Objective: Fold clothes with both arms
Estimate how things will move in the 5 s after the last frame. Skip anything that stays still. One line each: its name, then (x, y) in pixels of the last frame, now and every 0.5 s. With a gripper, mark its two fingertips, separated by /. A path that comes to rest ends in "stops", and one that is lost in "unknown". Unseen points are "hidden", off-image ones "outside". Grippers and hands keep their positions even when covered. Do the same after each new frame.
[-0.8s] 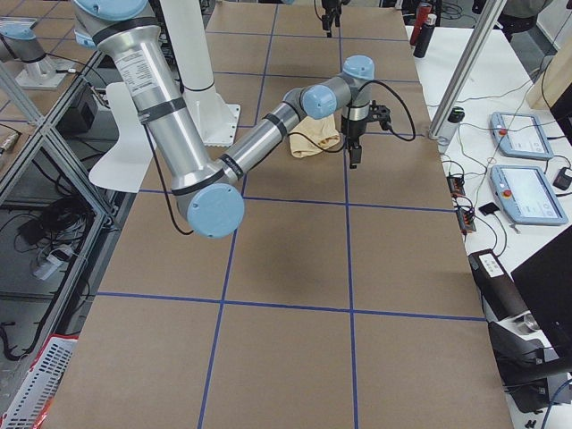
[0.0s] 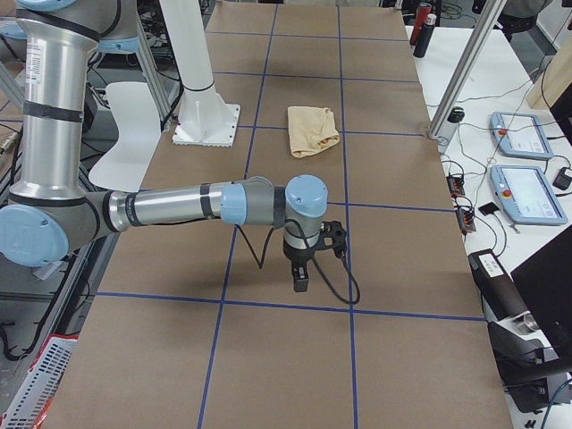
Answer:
robot's right gripper: (292, 259)/(296, 289) (280, 265)/(280, 296) (291, 260)/(291, 291) (291, 262)/(290, 292) (291, 261)/(290, 291) stops

